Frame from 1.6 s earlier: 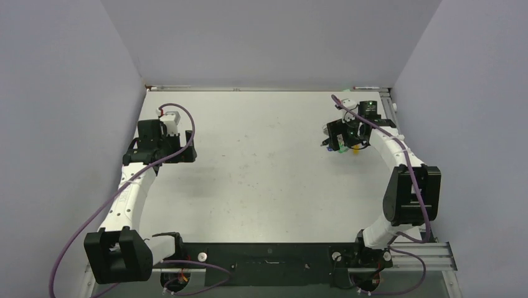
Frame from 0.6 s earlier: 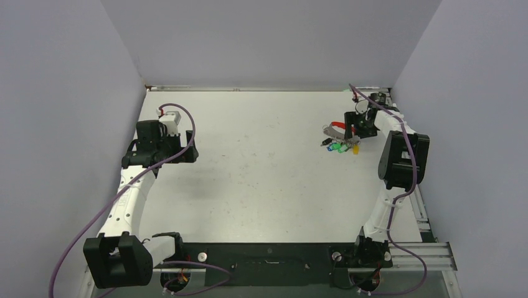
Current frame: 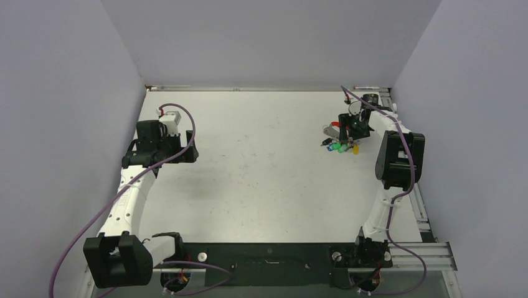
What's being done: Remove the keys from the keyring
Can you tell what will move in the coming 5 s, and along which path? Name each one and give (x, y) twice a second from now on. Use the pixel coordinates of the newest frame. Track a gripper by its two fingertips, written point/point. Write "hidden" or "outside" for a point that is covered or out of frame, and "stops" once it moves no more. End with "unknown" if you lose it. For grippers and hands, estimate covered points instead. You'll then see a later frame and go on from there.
metal keyring plate with red handle: (341, 133) (337, 132) (329, 133) (304, 139) (274, 135) (252, 136) (245, 139) (242, 138) (248, 139) (253, 159) (257, 166)
key with yellow tag: (356, 149) (356, 149) (349, 147) (315, 138) hidden hidden hidden hidden (266, 133) (275, 174) (276, 175)
key with green tag: (343, 148) (344, 148) (340, 146) (311, 140) (281, 138) (267, 137) (261, 139) (263, 137) (266, 145) hidden hidden
robot's left gripper: (174, 153)/(198, 154) (174, 153)/(198, 154) (179, 154)/(201, 155) (194, 149)/(213, 149) (214, 155)/(222, 152) (228, 153)/(232, 148) (240, 149)/(240, 145) (235, 143)/(235, 143) (237, 141)/(238, 141) (246, 166)/(246, 167) (248, 167)/(248, 168)
robot's right gripper: (341, 141)/(353, 140) (345, 141)/(351, 140) (341, 139)/(343, 138) (312, 130)/(314, 129) (282, 128)/(283, 126) (262, 129)/(263, 127) (255, 130)/(256, 129) (256, 134)/(260, 128) (276, 136)/(286, 115) (277, 158)/(279, 132) (269, 174)/(268, 160)

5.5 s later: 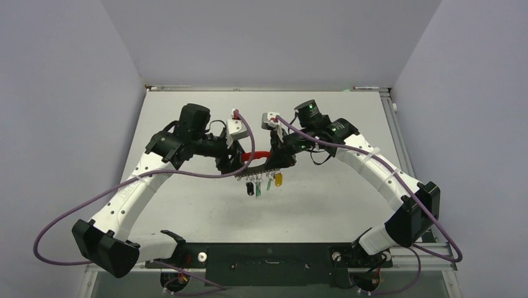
metal keyring plate with red handle: (259, 163) (257, 125) (252, 107) (249, 99) (246, 99) (245, 98) (243, 98) (243, 97) (246, 102) (251, 108) (255, 128)
key with yellow tag: (278, 179) (280, 145) (277, 131) (274, 125) (271, 127) (266, 127) (267, 127) (266, 127) (267, 129) (269, 133) (272, 152)
key with green tag: (269, 183) (269, 150) (267, 129) (263, 122) (260, 122) (256, 135) (255, 135) (255, 134) (257, 135) (260, 137) (262, 153)
robot's left gripper: (246, 155)/(249, 169) (212, 114)/(230, 125) (225, 127)/(236, 140) (229, 119)/(235, 129) (234, 118)/(238, 126) (234, 115)/(239, 123) (234, 115)/(239, 123) (235, 113)/(240, 120) (238, 117)/(238, 117) (240, 120)/(240, 121) (236, 140)/(236, 140)
robot's right gripper: (265, 167)/(265, 166) (265, 130)/(265, 129) (260, 115)/(261, 114) (257, 109)/(258, 108) (254, 109)/(255, 108) (253, 110)/(253, 109) (251, 109)/(252, 108) (251, 109)/(252, 108) (251, 109)/(252, 108) (257, 115)/(258, 115) (261, 136)/(261, 136)

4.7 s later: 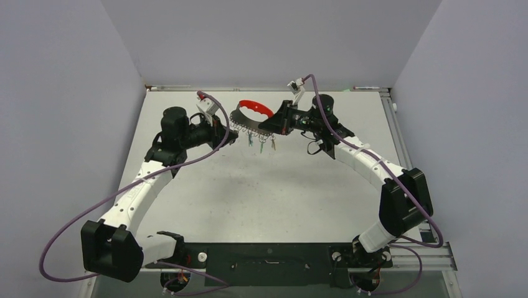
metal keyring plate with red handle: (253, 119) (257, 136) (250, 148) (247, 159) (245, 177) (256, 196) (269, 199) (268, 200) (266, 199) (266, 200) (265, 208)
key with yellow tag: (273, 144) (271, 160) (256, 172) (259, 179) (225, 195) (262, 208) (258, 226) (253, 230) (252, 230) (255, 227) (252, 233)
key with green tag: (262, 147) (262, 159) (247, 172) (255, 171) (224, 185) (261, 213) (243, 218) (241, 219) (241, 217) hidden (248, 212)
robot's left gripper: (237, 134)/(238, 134) (237, 143)/(238, 143) (242, 149)/(243, 150) (236, 157)/(236, 158) (237, 164)/(237, 165) (251, 186)/(251, 187) (258, 190)/(258, 191) (257, 186)/(257, 187) (259, 182)/(259, 182) (260, 183)/(260, 184) (259, 192)/(259, 192)
robot's right gripper: (259, 125)/(260, 125) (262, 147)/(264, 147) (270, 161)/(279, 156) (286, 155)/(295, 144) (291, 156)/(297, 137) (293, 173)/(299, 158) (296, 181)/(298, 169) (285, 181)/(289, 170) (275, 184)/(278, 173) (274, 179)/(275, 165) (272, 180)/(272, 168)

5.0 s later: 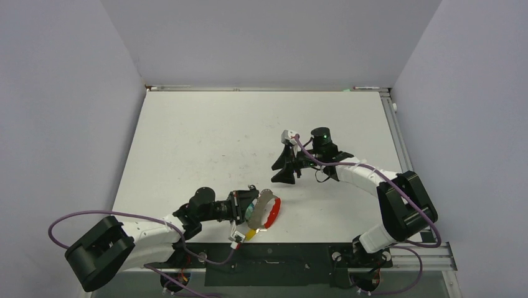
key with yellow tag: (252, 234) (252, 235) (249, 231) (249, 224) (248, 220) (247, 216) (246, 216) (245, 217) stops
key with green tag: (248, 212) (243, 220) (240, 224) (242, 220) hidden hidden hidden hidden hidden hidden hidden
robot's left gripper: (259, 192)/(259, 192) (259, 189)/(259, 189) (257, 186)/(257, 186) (261, 184)/(260, 185) (265, 179)/(265, 179) (268, 181)/(267, 181) (269, 183)/(269, 184) stops
robot's right gripper: (271, 180)/(271, 169) (266, 190)/(265, 181) (273, 201)/(272, 199) (276, 199)/(276, 197) (280, 192)/(280, 189) (282, 191)/(282, 177) (280, 191)/(278, 177) (271, 185)/(270, 176) (267, 194)/(265, 187) (271, 203)/(268, 197) (265, 196)/(263, 189)

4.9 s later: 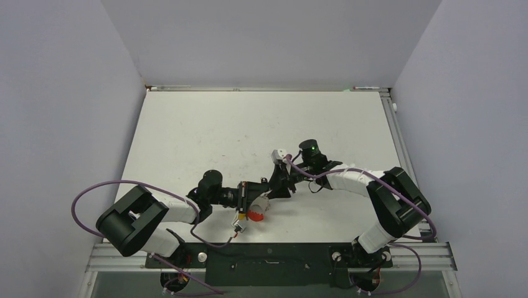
robot's left gripper: (270, 186)/(269, 186) (269, 187)/(269, 188) (265, 186)/(265, 186) (260, 186)/(260, 186) stops
robot's right gripper: (266, 197)/(264, 190) (265, 197)/(263, 192) (264, 195)/(264, 193) (265, 194)/(265, 192) (274, 204)/(272, 198) (273, 196)/(270, 185) (260, 193)/(259, 186) (261, 198)/(260, 192) (259, 200)/(258, 194) (258, 202)/(256, 197) (257, 203)/(257, 201)

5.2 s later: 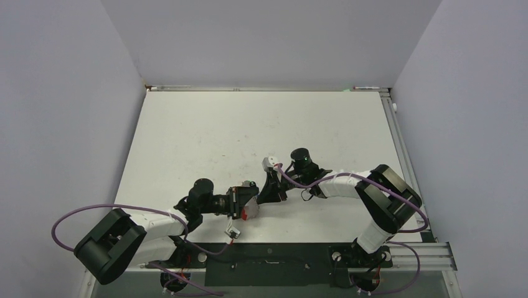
metal keyring plate with red handle: (249, 208) (248, 207) (247, 206) (246, 201) (247, 185) (248, 189) (247, 189) (249, 198) (256, 192) stops
key with yellow tag: hidden hidden (238, 188) (241, 186) (252, 170) (252, 170) (252, 171) hidden hidden hidden hidden
key with green tag: (246, 184) (247, 183) (250, 184) (256, 184) (262, 180) (264, 181) (263, 182) (264, 182) hidden hidden hidden
robot's left gripper: (259, 189)/(258, 189) (253, 188)/(253, 188) (251, 191)/(251, 191) (254, 190)/(254, 190) (254, 185)/(254, 186) (250, 183)/(250, 184) (246, 183)/(246, 184) (253, 189)/(252, 189) (255, 180)/(255, 181) (254, 185)/(254, 186) (256, 185)/(256, 186)
robot's right gripper: (257, 202)/(256, 201) (257, 201)/(256, 199) (256, 199)/(255, 198) (255, 198)/(255, 196) (257, 205)/(257, 203) (261, 199)/(260, 193) (267, 182)/(268, 165) (286, 151)/(296, 136) (295, 137)/(304, 127) (275, 182)/(277, 164) (265, 194)/(266, 175)

